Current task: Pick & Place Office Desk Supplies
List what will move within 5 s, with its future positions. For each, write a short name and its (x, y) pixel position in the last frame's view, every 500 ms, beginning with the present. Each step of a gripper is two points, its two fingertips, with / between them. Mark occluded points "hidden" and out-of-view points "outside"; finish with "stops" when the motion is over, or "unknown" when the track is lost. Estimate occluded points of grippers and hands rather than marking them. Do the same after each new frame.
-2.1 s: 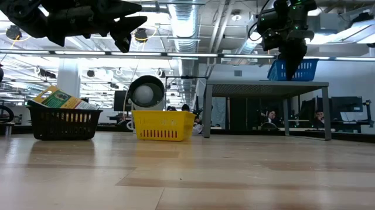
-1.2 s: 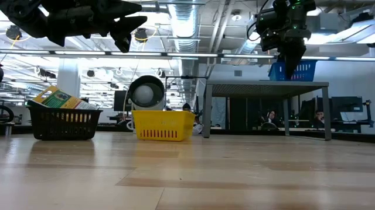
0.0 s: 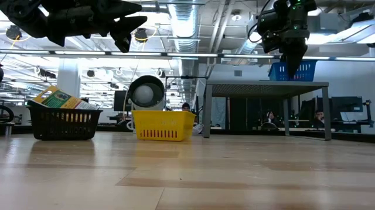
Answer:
robot's left gripper: (146, 17)/(141, 8) (146, 17)/(141, 8) (146, 17)/(141, 8) (142, 23)/(136, 12) (132, 53)/(126, 44) (138, 98)/(133, 96) (145, 102)/(139, 103) (155, 103)/(145, 104) (160, 120)/(149, 124) (162, 124)/(152, 128) (169, 120)/(162, 121)
robot's right gripper: (289, 77)/(288, 81) (286, 61)/(286, 66) (269, 25)/(267, 39) outside outside outside outside outside outside outside outside

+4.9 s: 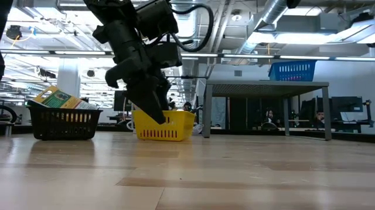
yellow plastic basket: (163, 125) (164, 125) (172, 121) (180, 118) (195, 119) (209, 121) (211, 124) stops
robot's left gripper: (168, 121)/(161, 122) (171, 119)/(168, 119) (179, 112)/(178, 112) (189, 111)/(189, 111) (219, 102)/(219, 102) (227, 107)/(227, 107) (227, 109)/(225, 107) (208, 40)/(206, 25) (157, 10)/outside (143, 5)/outside (143, 8)/outside
robot's right gripper: outside outside outside outside outside outside outside outside outside (228, 44)/(230, 61) (220, 88)/(221, 94)

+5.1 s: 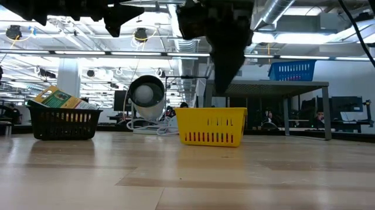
yellow plastic basket: (211, 127) (211, 127) (211, 127) (211, 127) (212, 127) (214, 127) (217, 120) (224, 103) (226, 80) (228, 62) (232, 48)
robot's left gripper: (143, 9)/outside (138, 4)/outside (132, 5)/outside stops
robot's right gripper: (220, 92)/(221, 97) (202, 89)/(206, 94) (200, 99)/(204, 103) (206, 115)/(211, 118) (212, 139)/(216, 141) (214, 142)/(215, 142) (223, 143)/(223, 143) (227, 115)/(227, 115) (233, 91)/(233, 91) (232, 45)/(232, 45) (241, 2)/(241, 2)

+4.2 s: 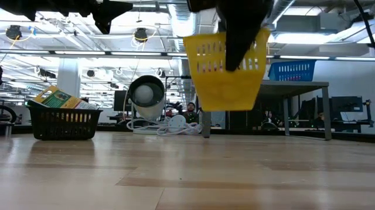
yellow plastic basket: (226, 70) (230, 56) (233, 43) (237, 35) (244, 48) (251, 61) (254, 69) (253, 69) (256, 69) stops
robot's left gripper: (132, 5)/outside (132, 5)/outside (132, 2)/outside (134, 6)/outside (135, 15)/(132, 4) (135, 19)/(134, 9) (135, 16)/(134, 6) stops
robot's right gripper: (231, 77)/(231, 77) (235, 21)/(235, 21) (243, 6)/(243, 6) (235, 37)/(235, 37) (237, 64)/(237, 64) (250, 81)/(250, 81) (254, 73)/(254, 73) (254, 78)/(254, 78) (258, 77)/(259, 79) (259, 76)/(259, 80) (257, 72)/(258, 77)

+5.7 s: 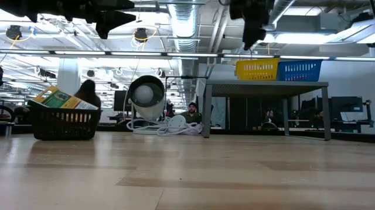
robot's left gripper: (135, 16)/(134, 6) (135, 21)/(132, 9) (135, 21)/(132, 10) (135, 21)/(132, 9) (135, 20)/(132, 9) (134, 18)/(130, 6) (130, 2)/outside (126, 17)/(120, 1) (100, 73)/(98, 58) (78, 96)/(79, 89) (71, 116)/(71, 115)
robot's right gripper: (245, 45)/(247, 52) (247, 53)/(250, 59) (254, 62)/(257, 66) (257, 64)/(260, 65) (256, 59)/(258, 58) (230, 27)/(235, 35) outside outside/(295, 3) outside/(289, 2) outside/(288, 2) outside

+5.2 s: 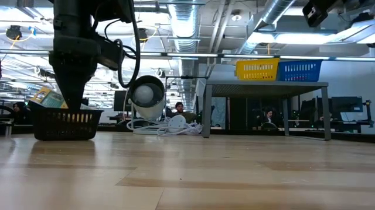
black plastic basket: (65, 124) (70, 124) (89, 121) (115, 117) (137, 120) (160, 122) (163, 125) stops
yellow and green box: (56, 106) (61, 106) (81, 107) (107, 109) (130, 110) (152, 112) (158, 111) (160, 108) stops
robot's left gripper: (76, 113)/(77, 112) (77, 122)/(77, 123) (100, 120)/(100, 120) (123, 124)/(123, 124) (161, 123)/(161, 123) (179, 119)/(179, 119) (169, 123)/(169, 122) (174, 121)/(176, 110) (187, 51)/(189, 33) outside outside

